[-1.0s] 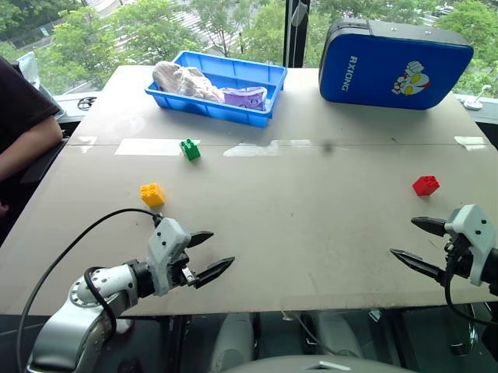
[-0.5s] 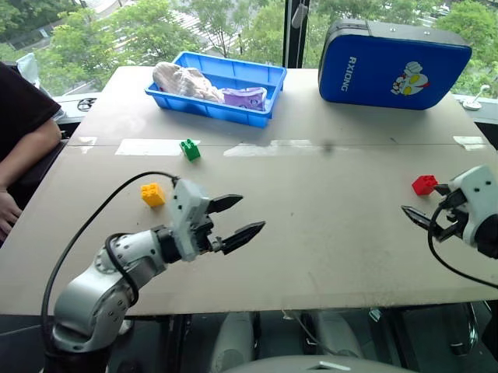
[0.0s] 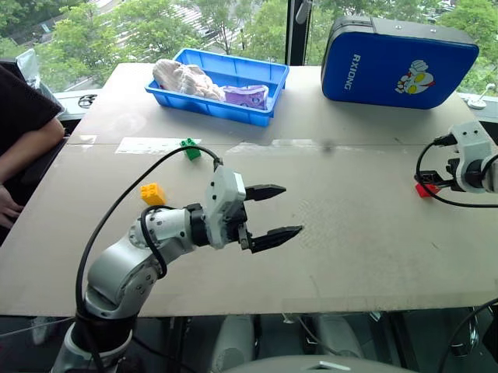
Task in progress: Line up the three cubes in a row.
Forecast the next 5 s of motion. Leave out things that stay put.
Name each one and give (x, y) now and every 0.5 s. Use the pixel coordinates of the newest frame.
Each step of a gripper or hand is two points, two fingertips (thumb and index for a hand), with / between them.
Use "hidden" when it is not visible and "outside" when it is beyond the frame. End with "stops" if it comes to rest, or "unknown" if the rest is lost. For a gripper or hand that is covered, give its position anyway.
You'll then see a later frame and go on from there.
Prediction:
red toy cube: (426, 186) (426, 186) (423, 186) (377, 188) (318, 194) (309, 201) (312, 201) stops
green toy cube: (190, 150) (190, 150) (190, 150) (190, 150) (190, 150) (190, 150) (190, 150) (191, 149) (196, 147) (200, 145) (247, 172)
left gripper: (286, 189)/(303, 227) (287, 192)/(303, 231) (282, 190)/(298, 228) (261, 199)/(277, 237) (236, 213)/(252, 249) (231, 216)/(249, 252) (200, 202)/(224, 226) (170, 161)/(200, 171) (181, 151)/(201, 161) (192, 142)/(202, 151) (241, 166)/(246, 179)
right gripper: (421, 173)/(414, 178) (416, 178)/(410, 183) (416, 181)/(411, 188) (373, 183)/(370, 194) (319, 188)/(317, 203) (310, 194)/(310, 211) (296, 180)/(299, 209) (297, 157)/(290, 196) (312, 161)/(299, 198) (328, 166)/(308, 200) (334, 180)/(316, 215)
human hand: (23, 208)/(19, 217) (22, 206)/(18, 215) (16, 211)/(10, 221) outside outside outside outside (5, 206)/(2, 213) (7, 205)/(2, 212) (9, 203)/(2, 211) (11, 201)/(3, 210)

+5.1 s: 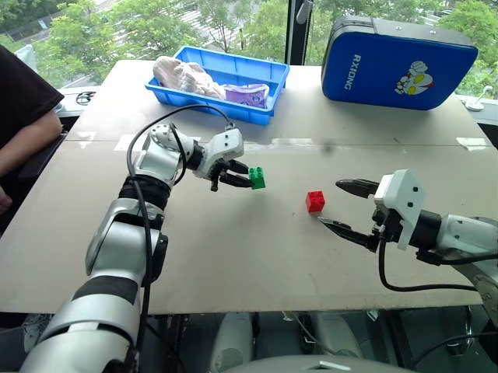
green toy cube: (257, 178) (262, 202) (264, 203) (266, 207) stops
yellow toy cube: hidden hidden hidden (153, 194) (153, 194) (153, 194) (156, 192) (174, 194) (193, 198) (207, 201) (209, 206)
left gripper: (251, 171)/(254, 184) (257, 194)/(259, 208) (258, 194)/(261, 211) (251, 190)/(257, 212) (199, 168)/(216, 189) (136, 172)/(167, 173) (149, 186)/(170, 183) (170, 187)/(187, 191) (193, 188)/(203, 202) (210, 190)/(214, 209) (214, 195)/(214, 218)
right gripper: (335, 183)/(317, 218) (366, 206)/(352, 242) (368, 206)/(353, 243) (366, 205)/(351, 241) (353, 204)/(340, 242) (336, 197)/(325, 237) (342, 186)/(331, 226) (343, 186)/(333, 227) (344, 187)/(332, 228) (344, 188)/(331, 230) (346, 191)/(333, 232)

